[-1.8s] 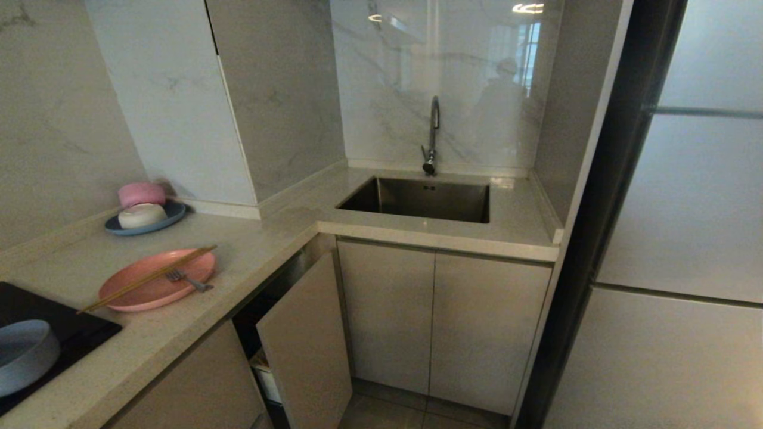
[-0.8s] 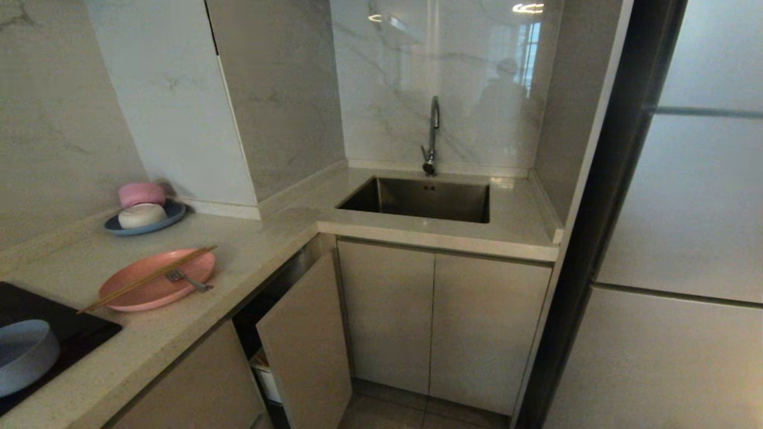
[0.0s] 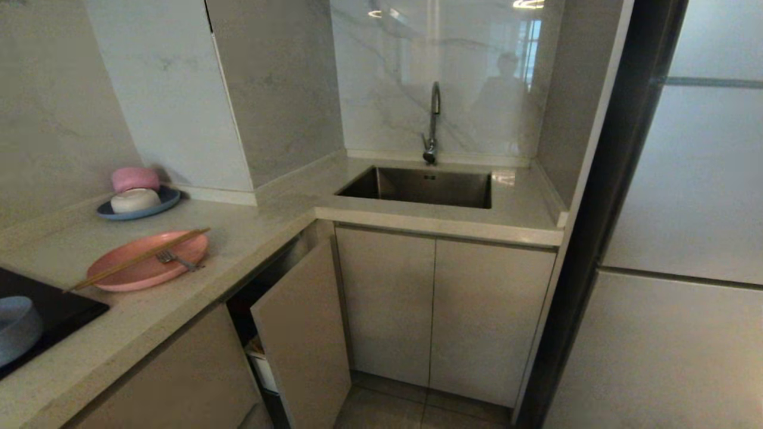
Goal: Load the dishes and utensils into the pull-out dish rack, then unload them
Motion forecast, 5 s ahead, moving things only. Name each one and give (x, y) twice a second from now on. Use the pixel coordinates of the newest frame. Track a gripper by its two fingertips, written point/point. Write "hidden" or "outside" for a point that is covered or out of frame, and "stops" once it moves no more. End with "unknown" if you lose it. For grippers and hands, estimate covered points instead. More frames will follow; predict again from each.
pull-out dish rack: (292, 337) (286, 324) (285, 319) stops
blue bowl: (10, 330) (2, 282) hidden hidden hidden hidden hidden hidden hidden hidden hidden
robot's left gripper: outside outside outside outside outside outside outside (149, 104)/(151, 104) (240, 204)/(241, 204) (257, 228)/(259, 229) (251, 224)/(281, 229)

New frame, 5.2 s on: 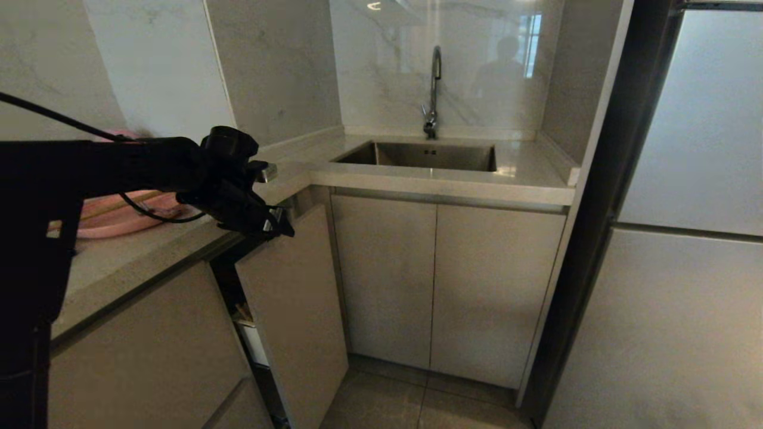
pull-out dish rack: (284, 316) (284, 316) (284, 316) (294, 320) (305, 324) (317, 329) (328, 334) (335, 337) (341, 339) stops
robot's left gripper: (252, 226)/(287, 232) (255, 237)/(296, 244) (263, 244)/(306, 250) (280, 245)/(324, 251) (306, 246)/(351, 253) (335, 251)/(380, 259) (360, 255)/(407, 266) (379, 258)/(428, 269) (381, 257)/(431, 269) (361, 232)/(413, 241) (310, 186)/(373, 192)

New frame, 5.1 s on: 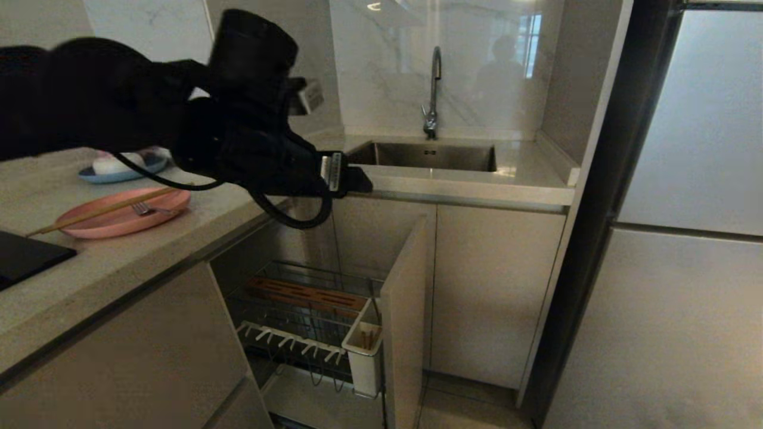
robot's left gripper: (300, 179)/(364, 184) (175, 134)/(250, 130) outside/(11, 111) outside outside outside outside outside stops

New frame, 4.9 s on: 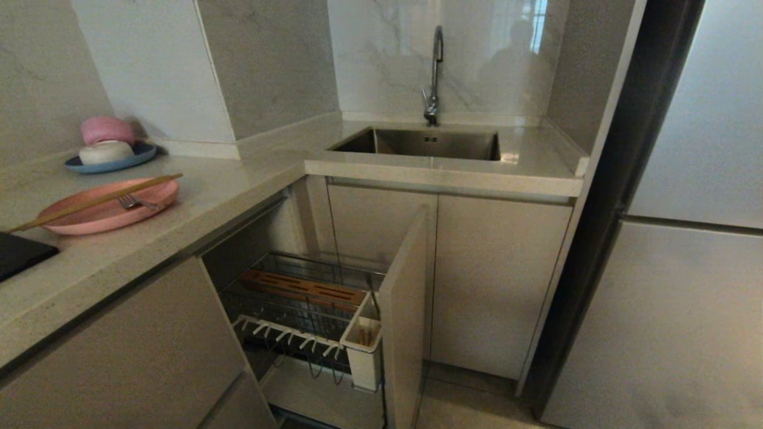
pull-out dish rack: (340, 334) (336, 318) (331, 302) (325, 285) stops

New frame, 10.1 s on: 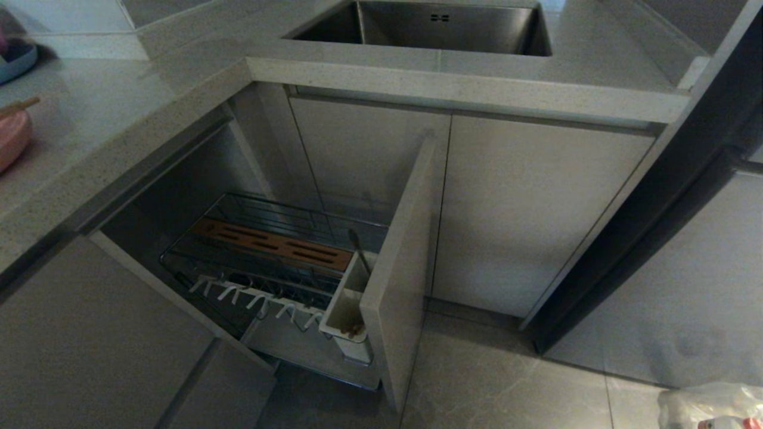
blue bowl: hidden (105, 10) (212, 38) (267, 110) (287, 151) (295, 163) (300, 179) (309, 193) (318, 205) (318, 212) (317, 218)
robot's left gripper: outside outside outside (262, 60)/(262, 56) (289, 109)/(289, 106) (299, 125)/(299, 122) (301, 137)/(302, 135) (311, 149)/(311, 146) (321, 162)/(322, 160) (324, 176)/(325, 174) (322, 179)/(322, 177)

